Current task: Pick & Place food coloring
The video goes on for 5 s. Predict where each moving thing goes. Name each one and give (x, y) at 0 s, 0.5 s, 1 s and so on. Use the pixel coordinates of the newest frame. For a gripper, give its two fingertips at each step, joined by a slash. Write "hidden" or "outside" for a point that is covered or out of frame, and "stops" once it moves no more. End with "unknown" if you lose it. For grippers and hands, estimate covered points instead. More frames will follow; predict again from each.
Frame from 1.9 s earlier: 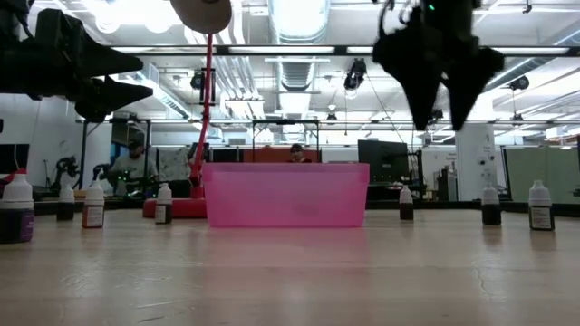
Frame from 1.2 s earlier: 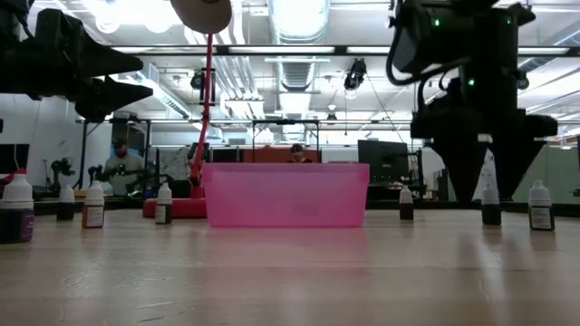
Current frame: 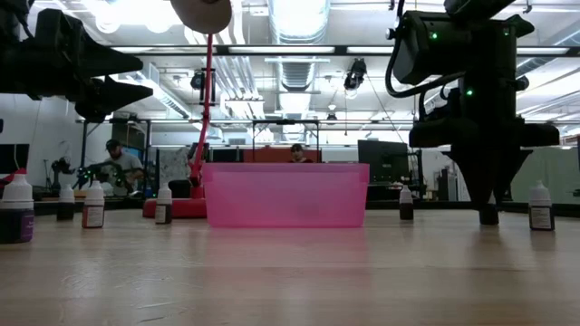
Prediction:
small dark food coloring bottle: (488, 206) (445, 126) (370, 108) (320, 112) (311, 146) (308, 171) hidden hidden hidden hidden hidden
robot's right gripper: (483, 210)/(488, 209) (440, 134)/(445, 135) (349, 73)/(354, 77) (319, 126)/(319, 128) (313, 153)/(310, 153) (307, 169)/(302, 168) (303, 187)/(298, 186) (319, 197)/(314, 197) (314, 205)/(308, 204) (319, 204)/(308, 203) (306, 164)/(290, 163)

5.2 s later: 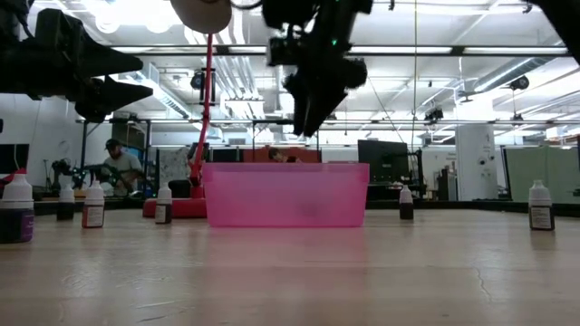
small white-labeled food coloring bottle: (541, 207) (541, 207) (541, 207) (541, 207) (541, 207) (540, 207) (538, 204) (518, 177) (441, 127) (368, 121) (323, 139)
robot's right gripper: (306, 138)/(296, 137) (370, 127)/(379, 135) (453, 149)/(473, 160) (500, 170)/(523, 182) (527, 212)/(546, 217) (531, 215)/(544, 219) (540, 217)/(546, 219) (529, 183)/(530, 184) (442, 136)/(442, 138) (362, 133)/(361, 134) (325, 150)/(321, 150)

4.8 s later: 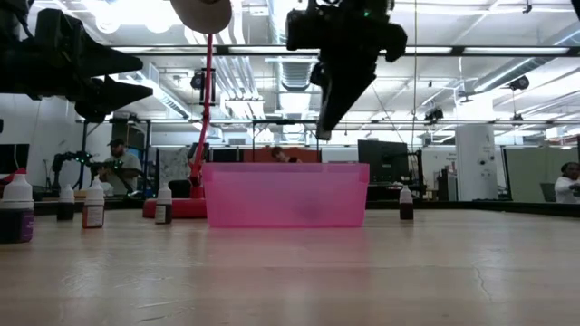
small white-labeled food coloring bottle: (326, 120) (317, 168) hidden hidden hidden hidden hidden hidden hidden hidden hidden
robot's right gripper: (327, 131)/(325, 131) (321, 175)/(317, 175) (315, 199)/(310, 198) (320, 208)/(312, 206) (328, 192)/(310, 189) (297, 114)/(298, 114) (323, 99)/(340, 101) (370, 143)/(384, 142) (412, 184)/(415, 180) (407, 203)/(407, 197) (413, 207)/(413, 204)

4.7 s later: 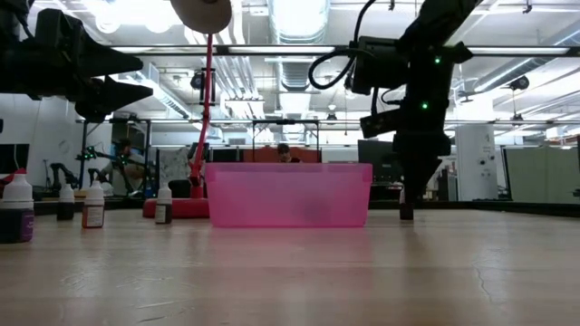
small dark food coloring bottle: (406, 204) (404, 203) (401, 203) (399, 203) (399, 203) (399, 202) (399, 201) (399, 200) (394, 170) (377, 117) (345, 98)
robot's right gripper: (409, 205)/(409, 199) (411, 206)/(411, 205) (406, 201)/(406, 201) (415, 193)/(415, 193) (415, 188)/(415, 188) (403, 197)/(400, 197) (396, 208)/(394, 207) (396, 209)/(395, 209) (392, 182)/(391, 182) (375, 123)/(375, 124) (347, 100)/(344, 102)

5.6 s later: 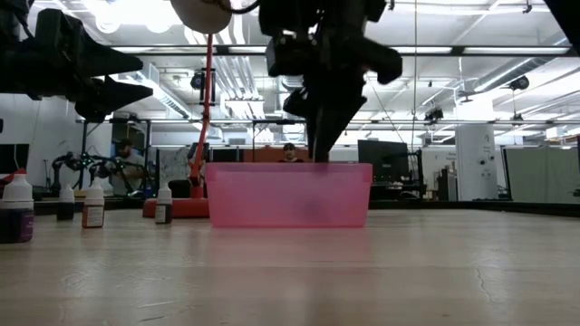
small dark food coloring bottle: (323, 152) (321, 190) (322, 198) (323, 203) stops
robot's right gripper: (320, 155)/(316, 156) (319, 194)/(315, 194) (323, 200)/(317, 199) (324, 200)/(316, 199) (319, 182)/(310, 181) (344, 118)/(342, 122) (451, 52)/(454, 70) outside outside outside outside

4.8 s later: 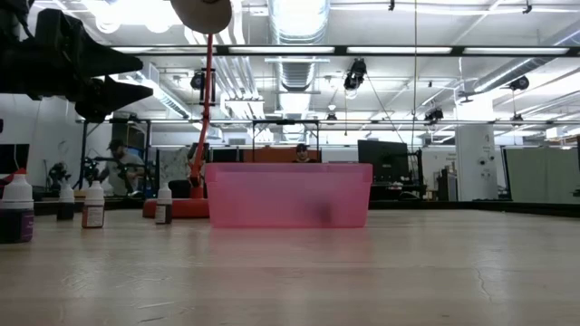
large green food coloring bottle: hidden hidden hidden hidden hidden (379, 84) (328, 116) (319, 143) (319, 159) (320, 171) hidden
robot's right gripper: outside outside outside outside (578, 17)/(549, 34) (366, 62)/(365, 67) (311, 101)/(313, 103) (317, 129)/(318, 131) (312, 146)/(313, 146) (315, 158)/(317, 158) (316, 167)/(317, 167)

